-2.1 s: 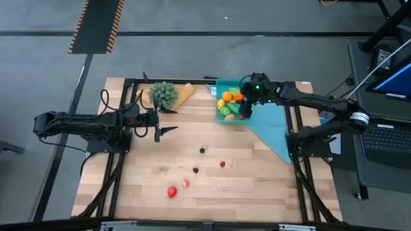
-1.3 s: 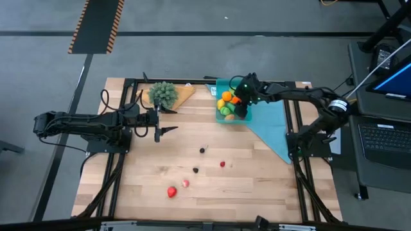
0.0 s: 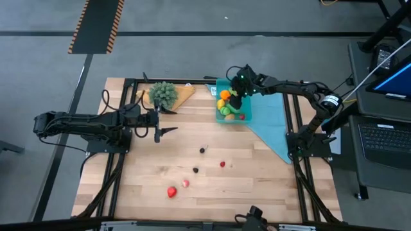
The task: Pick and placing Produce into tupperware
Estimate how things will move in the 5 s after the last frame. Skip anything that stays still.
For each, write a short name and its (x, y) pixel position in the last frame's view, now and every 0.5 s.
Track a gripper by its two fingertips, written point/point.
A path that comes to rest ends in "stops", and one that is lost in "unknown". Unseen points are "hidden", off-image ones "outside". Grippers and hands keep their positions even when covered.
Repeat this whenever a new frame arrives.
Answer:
robot's left gripper: (178, 114)/(178, 128) (176, 114)/(176, 127) (172, 117)/(171, 131) (171, 125)/(169, 138) (171, 133)/(168, 146) stops
robot's right gripper: (228, 98)/(232, 91) (228, 101)/(232, 93) (226, 122)/(227, 112) (224, 132)/(224, 121) (224, 133)/(224, 122) (228, 153)/(226, 141) (225, 159)/(224, 148) (226, 168)/(224, 158) (220, 171)/(218, 160) (223, 170)/(221, 160) (223, 170)/(221, 161)

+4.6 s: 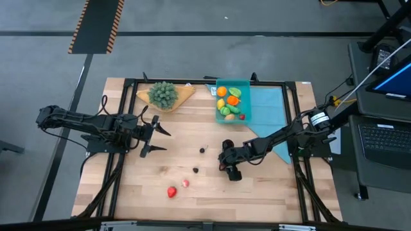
small red raspberry: (222, 164) hidden hidden (224, 157) (229, 140) (233, 131) (236, 126) (237, 127) (237, 126) (241, 110) (244, 101)
robot's left gripper: (171, 136)/(167, 149) (171, 136)/(167, 149) (171, 136)/(167, 149) (171, 136)/(167, 149) (171, 136)/(167, 149) (171, 135)/(167, 148) (171, 133)/(168, 146) (173, 132)/(169, 145) (172, 123)/(172, 136) (172, 119)/(173, 132) (172, 120)/(173, 132)
robot's right gripper: (223, 170)/(221, 160) (223, 169)/(222, 161) (224, 167)/(223, 162) (223, 164)/(223, 160) (228, 142)/(228, 138) (232, 127)/(233, 123) (234, 128)/(235, 124) (234, 129)/(234, 125) (234, 128)/(234, 124) (238, 111)/(240, 108) (242, 104)/(244, 101)

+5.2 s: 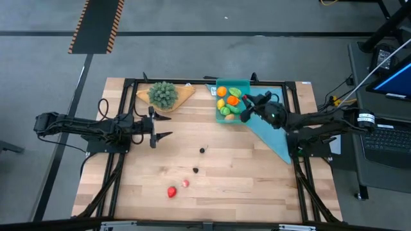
robot's left gripper: (172, 120)/(173, 132) (172, 121)/(173, 133) (172, 121)/(173, 133) (172, 121)/(173, 133) (172, 121)/(173, 133) (172, 121)/(173, 133) (172, 121)/(173, 133) (172, 121)/(173, 134) (173, 126)/(172, 138) (170, 132)/(170, 144) (167, 145)/(168, 158)
robot's right gripper: (242, 97)/(244, 95) (241, 95)/(243, 92) (243, 100)/(244, 96) (243, 97)/(243, 93) (240, 101)/(241, 98) (242, 102)/(242, 99) (241, 102)/(242, 96) (240, 103)/(244, 95) (232, 105)/(235, 97) (227, 125)/(228, 116) (225, 135)/(226, 125)

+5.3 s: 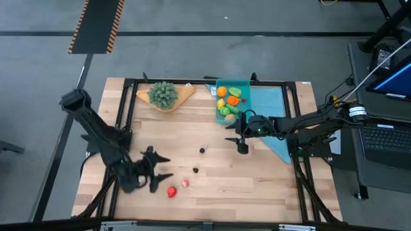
robot's left gripper: (171, 160)/(173, 173) (173, 183)/(181, 194) (165, 190)/(178, 195) (165, 191)/(177, 197) (170, 194)/(182, 200) (168, 189)/(181, 194) (165, 189)/(178, 194) (167, 187)/(179, 191) (168, 190)/(178, 193) (168, 191)/(176, 194) (178, 180)/(184, 185)
robot's right gripper: (225, 139)/(225, 129) (226, 148)/(225, 138) (227, 150)/(225, 140) stops

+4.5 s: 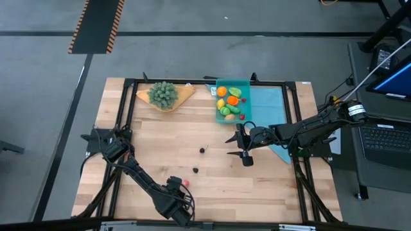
red toy strawberry: hidden hidden (188, 178) (201, 174) (221, 166) (232, 148) (230, 117) (223, 117) (208, 118) (198, 118) (196, 119)
robot's left gripper: (168, 191)/(176, 194) (178, 180)/(184, 185) (188, 173)/(194, 179) (198, 167)/(203, 174) (221, 160)/(224, 168) (234, 141)/(236, 151) (233, 114)/(234, 122) (231, 115)/(232, 123) (211, 115)/(212, 123) (201, 115)/(202, 122) (200, 116)/(201, 124)
robot's right gripper: (227, 154)/(226, 143) (227, 153)/(226, 143) (232, 147)/(231, 136) (233, 147)/(231, 137) (238, 153)/(236, 142) (251, 150)/(250, 139) (251, 150)/(250, 139) (251, 150)/(250, 139) (246, 140)/(246, 131) (238, 128)/(240, 119) (232, 126)/(233, 119)

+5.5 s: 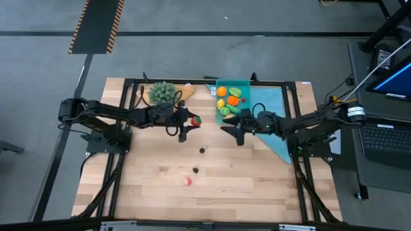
robot's right gripper: (221, 128)/(223, 121) (211, 129)/(213, 121) (204, 127)/(207, 119) (200, 129)/(202, 122) (194, 128)/(197, 121) (193, 126)/(196, 118) (193, 121)/(197, 116) (193, 120)/(197, 116) stops

